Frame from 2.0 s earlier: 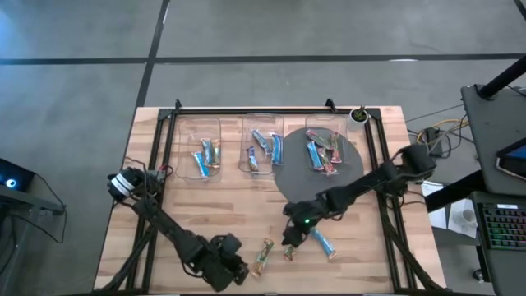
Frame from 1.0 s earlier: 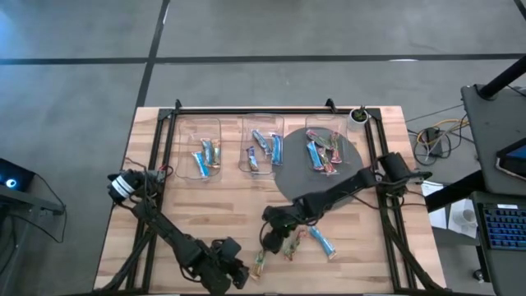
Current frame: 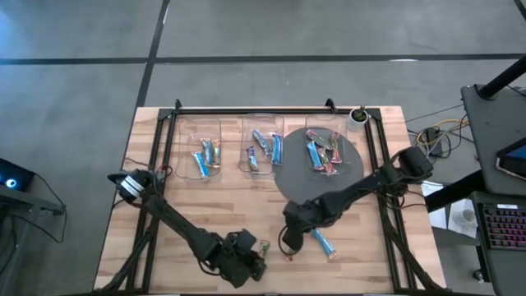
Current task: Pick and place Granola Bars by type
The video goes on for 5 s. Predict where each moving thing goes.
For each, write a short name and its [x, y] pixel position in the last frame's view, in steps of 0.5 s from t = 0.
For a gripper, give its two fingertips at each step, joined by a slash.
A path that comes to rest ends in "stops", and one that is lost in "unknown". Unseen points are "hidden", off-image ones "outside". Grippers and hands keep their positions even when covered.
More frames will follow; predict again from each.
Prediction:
green and gold granola bar: [261, 258] [257, 256] [254, 255] [251, 253] hidden hidden hidden hidden [210, 152] stops
robot's left gripper: [258, 254]/[263, 259] [255, 255]/[260, 259] [249, 258]/[254, 263] [245, 250]/[246, 251] [221, 184]/[222, 185] [206, 152]/[208, 152] [202, 149]/[206, 149] [222, 148]/[227, 151] [252, 198]/[257, 204] [280, 214]/[286, 220] [289, 227]/[295, 233]
robot's right gripper: [287, 236]/[293, 227] [287, 239]/[292, 229] [287, 238]/[292, 229] [283, 229]/[288, 220] [288, 207]/[293, 199] [288, 195]/[295, 187] [287, 183]/[295, 177] [297, 195]/[304, 188] [314, 217]/[321, 210] [334, 234]/[341, 227] [342, 239]/[349, 232]

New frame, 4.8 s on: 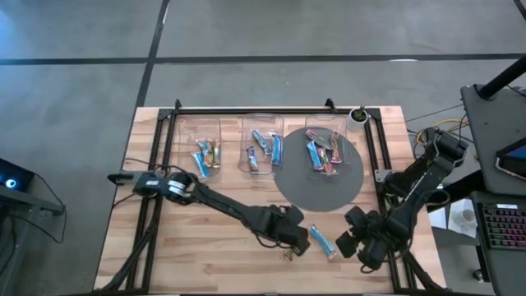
green and red granola bar: [294, 245] [294, 245] [294, 245] [294, 245] [294, 245] [294, 245] [295, 243] [295, 241] [306, 212] [320, 176] [328, 150]
robot's left gripper: [293, 225]/[298, 231] [278, 225]/[284, 231] [277, 234]/[283, 240] [281, 238]/[287, 244] [279, 234]/[285, 240] [257, 216]/[262, 219] [243, 208]/[247, 211] stops
robot's right gripper: [341, 237]/[349, 231] [340, 239]/[347, 232] [330, 253]/[334, 243] [323, 248]/[326, 236] [322, 249]/[324, 236] [312, 246]/[310, 234] [305, 242]/[299, 232] [303, 241]/[299, 231] [300, 235]/[299, 231] [301, 193]/[302, 191] [328, 158]/[330, 158]

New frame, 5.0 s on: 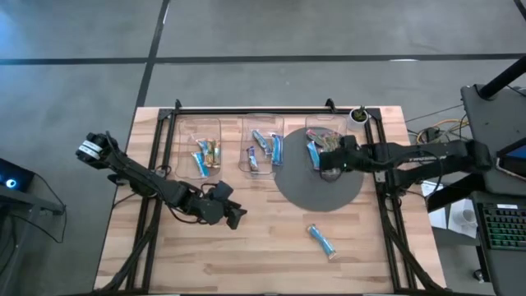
blue granola bar: [322, 242] [322, 242] [322, 242] [322, 242] [322, 242] [322, 242] [322, 240] [321, 237] [320, 234] [319, 226] [314, 208]
robot's left gripper: [242, 206]/[246, 210] [241, 206]/[246, 210] [243, 207]/[247, 211] [263, 205]/[265, 212] [301, 221]/[300, 229] [318, 228]/[316, 236] [319, 230]/[316, 237] [321, 228]/[317, 235] [313, 227]/[310, 234] [312, 228]/[311, 233] [304, 210]/[304, 212]
robot's right gripper: [328, 158]/[330, 158] [322, 154]/[329, 152] [314, 205]/[319, 198] [334, 236]/[340, 230] [348, 241]/[355, 236] [353, 245]/[360, 239] [354, 244]/[361, 238] [354, 242]/[362, 236] [354, 241]/[362, 235] [354, 239]/[362, 234] [351, 236]/[359, 230]

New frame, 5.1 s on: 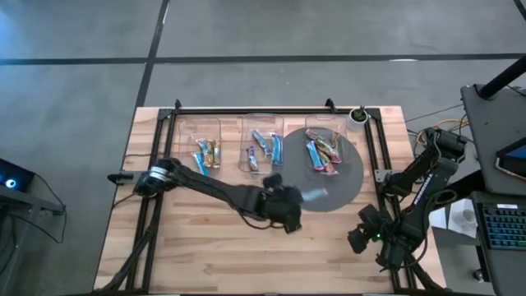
blue granola bar: [310, 196] [244, 160] [201, 141] [199, 148] hidden hidden hidden [195, 150] stops
robot's left gripper: [297, 199]/[298, 200] [242, 166]/[243, 167] [199, 148]/[201, 148] [197, 149]/[200, 150] [202, 148]/[208, 149] [224, 140]/[227, 143] [235, 161]/[236, 164] [220, 159]/[219, 162] [215, 160]/[214, 163] [211, 164]/[210, 167] [209, 166]/[209, 170]
robot's right gripper: [350, 233]/[357, 227] [342, 224]/[349, 219] [334, 218]/[342, 214] [322, 215]/[329, 211] [321, 215]/[328, 211] [318, 221]/[325, 216] [313, 209]/[316, 205] [331, 192]/[330, 188] [336, 186]/[332, 184] [341, 184]/[336, 180] [343, 183]/[338, 178]

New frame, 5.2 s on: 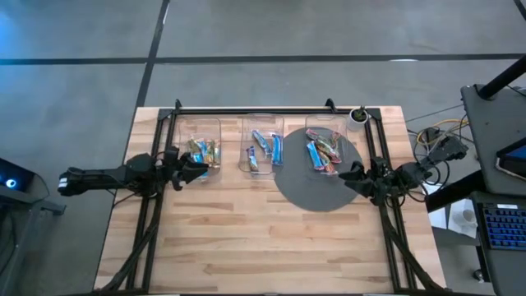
robot's left gripper: [210, 167]/[209, 170] [210, 168]/[210, 171] [208, 166]/[207, 169] [208, 168]/[208, 171] [207, 167]/[207, 174] [208, 180]/[206, 186] stops

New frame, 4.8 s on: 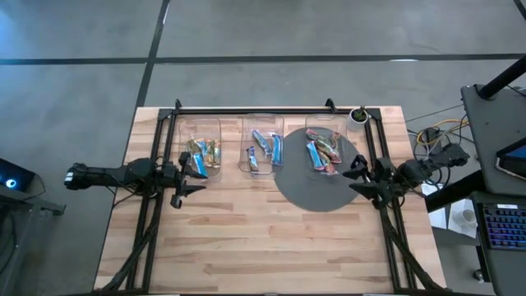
robot's right gripper: [348, 183]/[342, 175] [341, 183]/[337, 172] [340, 194]/[336, 183] [336, 189]/[333, 178] stops

